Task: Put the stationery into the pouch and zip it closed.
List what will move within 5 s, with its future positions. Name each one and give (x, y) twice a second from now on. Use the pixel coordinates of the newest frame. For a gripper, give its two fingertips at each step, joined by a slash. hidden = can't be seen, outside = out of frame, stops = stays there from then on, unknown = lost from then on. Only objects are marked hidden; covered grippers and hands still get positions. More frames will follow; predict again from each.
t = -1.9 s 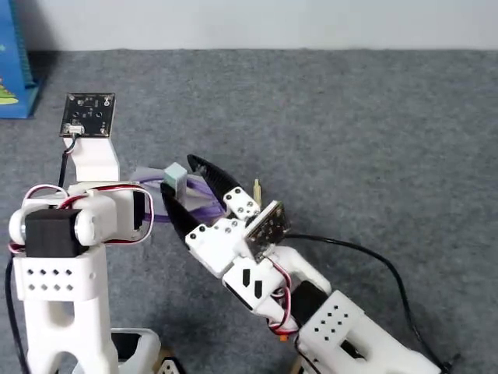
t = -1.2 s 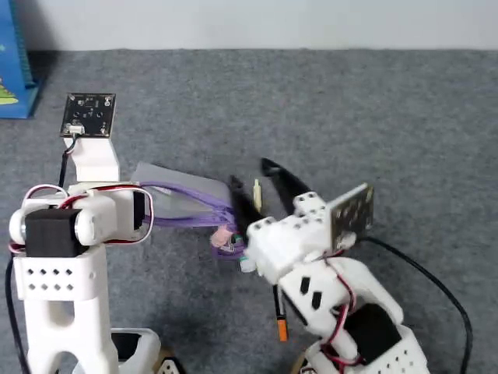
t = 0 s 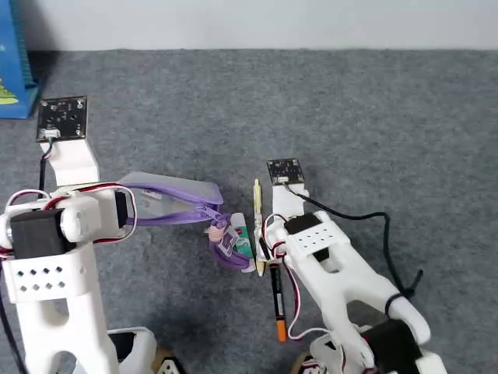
orange and black pen: (277, 293) (275, 288) (272, 257) (256, 226) (193, 195) (167, 166) (160, 151) (155, 148) (147, 150) (163, 175) (156, 193)
right gripper: (265, 248)/(286, 243) (270, 251)/(279, 249) (260, 218)/(272, 213) (239, 189)/(254, 181) (179, 173)/(196, 160) (150, 150)/(166, 135) (141, 135)/(158, 120) (136, 129)/(153, 115) (128, 131)/(144, 118) (147, 159)/(162, 146) (151, 203)/(173, 176)

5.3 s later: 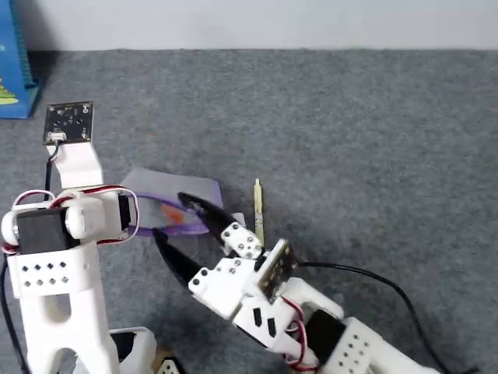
orange and black pen: (152, 204) (148, 203) (137, 211) stops
pale yellow pen: (258, 228) (258, 228) (258, 228) (258, 228) (258, 228) (263, 229) (273, 218) (286, 204) (273, 217) (249, 201) (210, 183)
purple mesh zipper pouch: (167, 203) (167, 203) (145, 214) stops
left gripper: (107, 203)/(113, 204) (107, 203)/(113, 204) (81, 217)/(88, 217) stops
right gripper: (154, 230)/(179, 195) (232, 192)/(269, 178) (260, 208)/(296, 207) (251, 209)/(283, 203) (251, 197)/(274, 195) (260, 193)/(271, 192) (269, 171)/(281, 171) (279, 145)/(294, 144) (271, 161)/(288, 156) (260, 157)/(280, 149) (224, 155)/(250, 140)

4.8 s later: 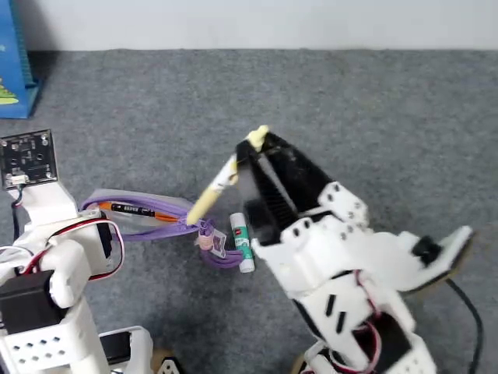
orange and black pen: (137, 211) (137, 210) (137, 209) (137, 209) (137, 209) (137, 209) (137, 209) (142, 209) (166, 209) (186, 210) (186, 209)
pale yellow pen: (227, 175) (185, 195) (143, 215) (147, 217) (150, 219) (152, 220) (152, 220) (156, 220) (180, 219) (199, 219) hidden
green and white glue stick: (243, 242) hidden hidden hidden (243, 242) (242, 242) (243, 244) (249, 249) (265, 233) (272, 217) (241, 197)
purple mesh zipper pouch: (144, 214) (144, 214) (143, 213) (143, 213) (143, 213) (143, 213) (143, 213) (148, 213) (170, 213) (187, 213) (187, 213)
left gripper: (80, 217)/(87, 217) (81, 217)/(88, 217) (81, 217)/(88, 217) (81, 217)/(88, 217) (81, 217)/(88, 217) (81, 217)/(88, 217) (81, 217)/(88, 217) (85, 215)/(92, 215) (107, 208)/(115, 208) (124, 202)/(132, 203) (124, 202)/(132, 203)
right gripper: (243, 143)/(266, 134) (197, 172)/(226, 149) (151, 201)/(186, 164) (189, 213)/(222, 188) (227, 224)/(258, 212) (237, 232)/(264, 223) (230, 236)/(253, 228) (236, 239)/(253, 231) (250, 229)/(273, 216) (255, 216)/(283, 200) (225, 196)/(252, 177)

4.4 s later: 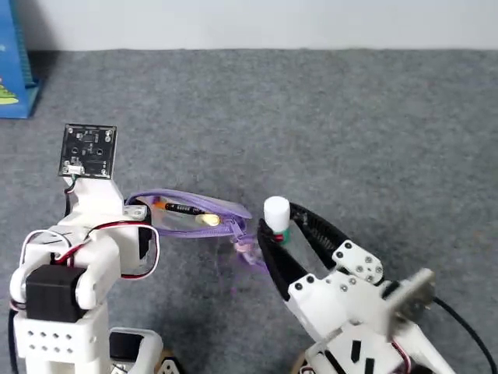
orange and black pen: (186, 210) (186, 209) (185, 209) (185, 209) (182, 209) (178, 210) (176, 210) stops
pale yellow pen: (199, 219) hidden hidden hidden hidden hidden (189, 214) (185, 212) (157, 216) stops
green and white glue stick: (278, 221) (247, 201) (217, 181) (187, 161) (233, 166) (280, 170) (307, 173) stops
purple mesh zipper pouch: (188, 213) (187, 213) (187, 213) (187, 213) (181, 213) (176, 212) (173, 211) stops
left gripper: (124, 202)/(132, 203) (124, 202)/(132, 203) (124, 202)/(132, 203) (124, 202)/(132, 203) (119, 202)/(127, 202) (114, 201)/(122, 201) stops
right gripper: (261, 221)/(289, 204) (231, 200)/(258, 182) (200, 179)/(227, 159) (170, 159)/(195, 136) (190, 173)/(208, 158) (210, 188)/(221, 179) (211, 201)/(217, 197) (183, 214)/(189, 210) (222, 202)/(228, 198) (246, 199)/(255, 195) (280, 192)/(292, 188)

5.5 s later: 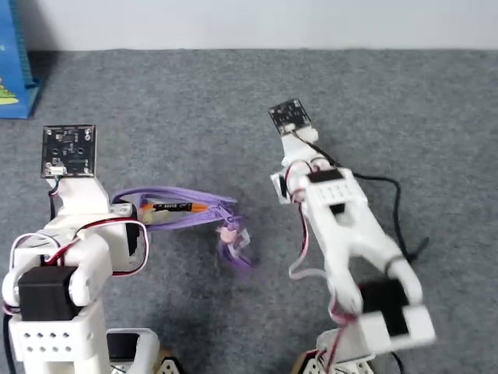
green and white glue stick: hidden hidden (308, 182) (324, 185) (316, 187) (286, 192) (240, 192) (202, 187) (182, 181) (182, 185) (174, 197)
right gripper: (285, 182)/(310, 170) (287, 172)/(307, 160) (292, 170)/(307, 162) (305, 169)/(320, 161) (297, 162)/(317, 156) (264, 178)/(288, 170) (216, 183)/(241, 171) (179, 178)/(202, 162) (160, 172)/(181, 155) (162, 176)/(181, 161) (184, 198)/(202, 176)

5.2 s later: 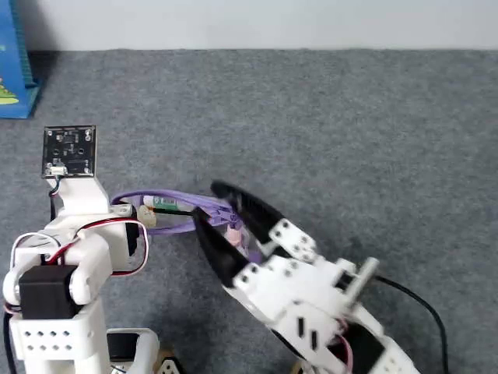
orange and black pen: (173, 211) (173, 211) (173, 212) (173, 212) (173, 212) (173, 212) (173, 213) (173, 210) (187, 198) (210, 180) (226, 171)
pale yellow pen: (149, 216) (149, 216) (150, 217) (152, 217) (152, 217) (152, 218) (152, 218) (153, 212) (173, 199) (202, 182) (225, 178)
green and white glue stick: (167, 203) (168, 204) (168, 204) (168, 204) (168, 204) (168, 205) (167, 206) (167, 201) (180, 185) (211, 168) (231, 166)
purple mesh zipper pouch: (173, 211) (173, 211) (174, 213) (174, 213) (174, 213) (174, 214) (173, 215) (172, 208) (185, 194) (206, 173) (223, 166)
left gripper: (111, 203)/(118, 203) (111, 203)/(118, 203) (111, 203)/(118, 203) (111, 203)/(118, 203) (111, 203)/(118, 203) (111, 203)/(118, 203) (111, 203)/(118, 203) (112, 193)/(120, 193) (132, 170)/(141, 172) (156, 144)/(177, 145) (184, 115)/(221, 128)
right gripper: (195, 209)/(214, 184) (236, 203)/(246, 196) (237, 228)/(274, 207) (232, 243)/(266, 221) (230, 243)/(264, 220) (226, 235)/(251, 218) (222, 230)/(240, 217) (226, 235)/(240, 224) (244, 222)/(255, 205) (251, 208)/(259, 187) (221, 223)/(227, 203)

